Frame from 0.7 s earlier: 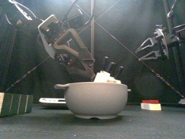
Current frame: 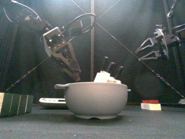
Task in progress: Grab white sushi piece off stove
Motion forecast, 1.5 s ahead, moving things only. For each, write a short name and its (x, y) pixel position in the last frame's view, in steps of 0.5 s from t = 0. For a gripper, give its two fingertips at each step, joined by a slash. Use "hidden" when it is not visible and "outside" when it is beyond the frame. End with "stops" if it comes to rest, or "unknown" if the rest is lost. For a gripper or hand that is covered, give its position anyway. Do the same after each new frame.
robot's left gripper: (83, 75)/(82, 69) (82, 74)/(83, 72) (76, 84)/(77, 83) (75, 89)/(76, 89)

